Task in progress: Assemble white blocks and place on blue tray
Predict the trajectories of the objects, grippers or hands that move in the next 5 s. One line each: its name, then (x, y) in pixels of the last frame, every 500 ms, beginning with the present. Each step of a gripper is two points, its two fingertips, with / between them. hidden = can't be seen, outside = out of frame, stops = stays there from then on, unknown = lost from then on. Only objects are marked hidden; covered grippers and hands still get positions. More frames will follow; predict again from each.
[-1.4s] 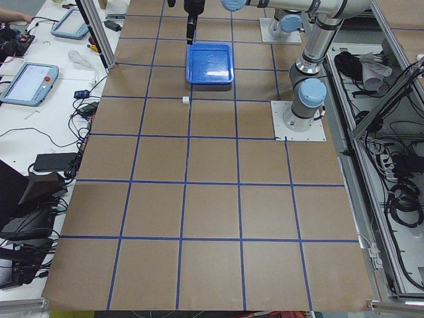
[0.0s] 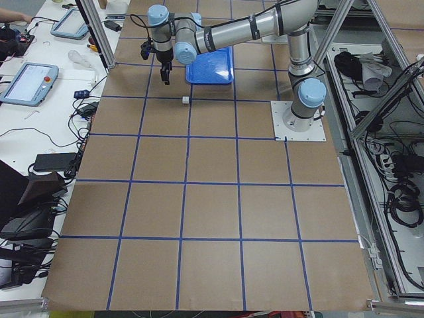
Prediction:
small white block: (185, 100) (185, 100) (185, 100) (188, 94) (194, 81) (200, 69) (205, 66) (207, 65) (207, 65) (207, 64) hidden
right gripper: (167, 85)/(164, 80) (174, 93)/(171, 88) (182, 101)/(179, 96) (188, 99)/(187, 94) (194, 85)/(193, 81) (200, 71)/(200, 67) (205, 68)/(205, 64) (206, 68)/(206, 64) (203, 70)/(202, 65) stops
left gripper: outside outside outside (186, 11)/(199, 12) (187, 14)/(197, 14) (188, 17)/(195, 17) (186, 14)/(193, 14) (189, 17)/(196, 17) (195, 28)/(202, 28) (200, 37)/(206, 37) (200, 44)/(207, 44)

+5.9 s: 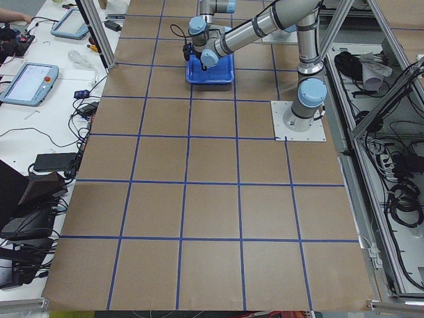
right gripper: (205, 71)/(204, 66) (205, 71)/(204, 66) (207, 69)/(206, 65) (208, 69)/(207, 64) (208, 68)/(208, 64) (207, 68)/(206, 63) (203, 66)/(202, 62) (198, 65)/(198, 60) (190, 72)/(190, 66) (190, 64)/(190, 59) (192, 53)/(192, 48)
left gripper: (202, 57)/(209, 57) (196, 51)/(209, 51) (182, 29)/(198, 29) outside outside outside outside outside outside outside outside

